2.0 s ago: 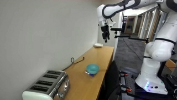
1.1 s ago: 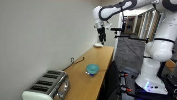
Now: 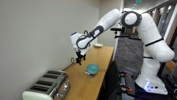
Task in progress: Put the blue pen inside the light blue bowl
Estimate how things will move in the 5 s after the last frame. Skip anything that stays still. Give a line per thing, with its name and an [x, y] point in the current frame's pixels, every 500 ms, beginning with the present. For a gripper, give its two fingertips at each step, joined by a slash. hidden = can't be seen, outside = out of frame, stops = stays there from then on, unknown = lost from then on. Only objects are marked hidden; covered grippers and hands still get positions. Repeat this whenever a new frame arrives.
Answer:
gripper: [84, 60]/[80, 65] [84, 66]/[80, 71] [83, 67]/[80, 72] [83, 67]/[80, 72] [84, 68]/[81, 73] [84, 68]/[81, 73] [84, 68]/[80, 72] [83, 68]/[79, 72] [83, 67]/[79, 71] [83, 68]/[80, 72] [84, 69]/[80, 73]

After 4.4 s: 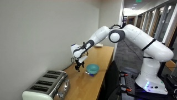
gripper: [83, 68]/[79, 72] [84, 69]/[80, 73] [86, 69]/[83, 73] [87, 71]/[84, 73] [86, 73]/[86, 73] [87, 72]/[85, 73] [88, 70]/[85, 74] [87, 72]/[84, 75] [85, 73]/[85, 73] [85, 72]/[85, 73] [84, 68]/[83, 69]

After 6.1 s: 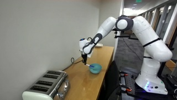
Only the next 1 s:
blue and white pen: [90, 66] [92, 67] [94, 68]
gripper: [86, 64]/[85, 64] [89, 64]/[88, 64] [91, 62]/[91, 64]

